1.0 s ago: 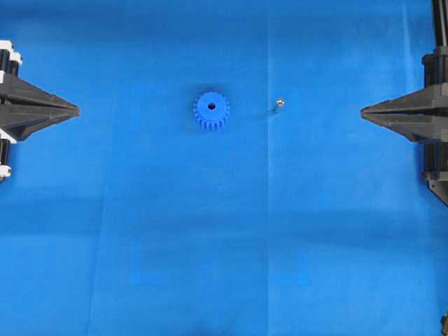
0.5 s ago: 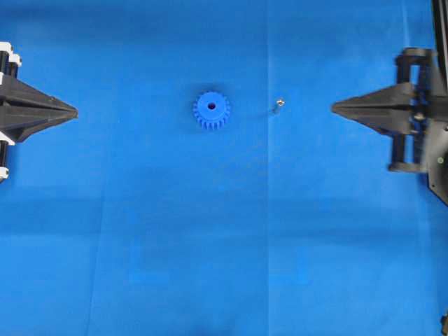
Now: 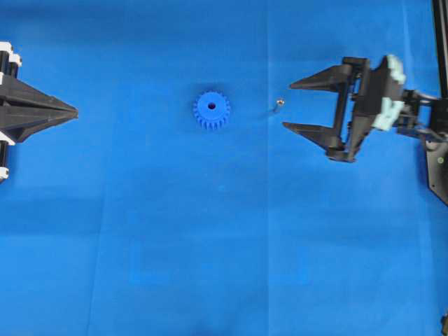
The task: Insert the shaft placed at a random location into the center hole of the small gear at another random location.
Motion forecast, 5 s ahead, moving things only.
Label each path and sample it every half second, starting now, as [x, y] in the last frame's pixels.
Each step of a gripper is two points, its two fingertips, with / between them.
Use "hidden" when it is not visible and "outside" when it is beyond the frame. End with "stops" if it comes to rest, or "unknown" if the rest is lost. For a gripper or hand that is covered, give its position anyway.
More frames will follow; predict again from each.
small metal shaft: [279, 105] [279, 105] [279, 105] [279, 105] [281, 99] [260, 95] [242, 96] [224, 97] [209, 98] [210, 99] [211, 103]
robot's right gripper: [287, 126]/[295, 89] [273, 121]/[284, 91] [278, 108]/[280, 102] [278, 108]/[279, 104] [280, 101]/[281, 98] [256, 98]/[257, 94] [203, 97]/[204, 93] [207, 102]/[208, 98] [206, 100]/[207, 96] [206, 98]/[207, 94] [208, 106]/[209, 103]

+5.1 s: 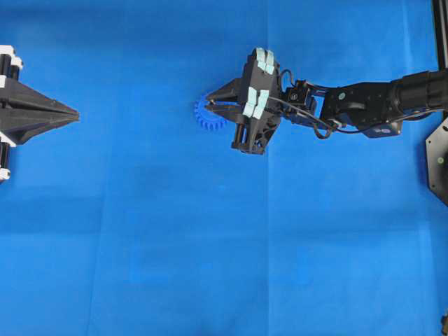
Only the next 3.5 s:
robot's right gripper: [208, 107]/[209, 103] [208, 110]/[209, 106] [206, 117]/[211, 101] [202, 121]/[212, 88] [202, 109]/[212, 72] [207, 112]/[216, 75] [241, 117]/[250, 80] [254, 119]/[262, 82]

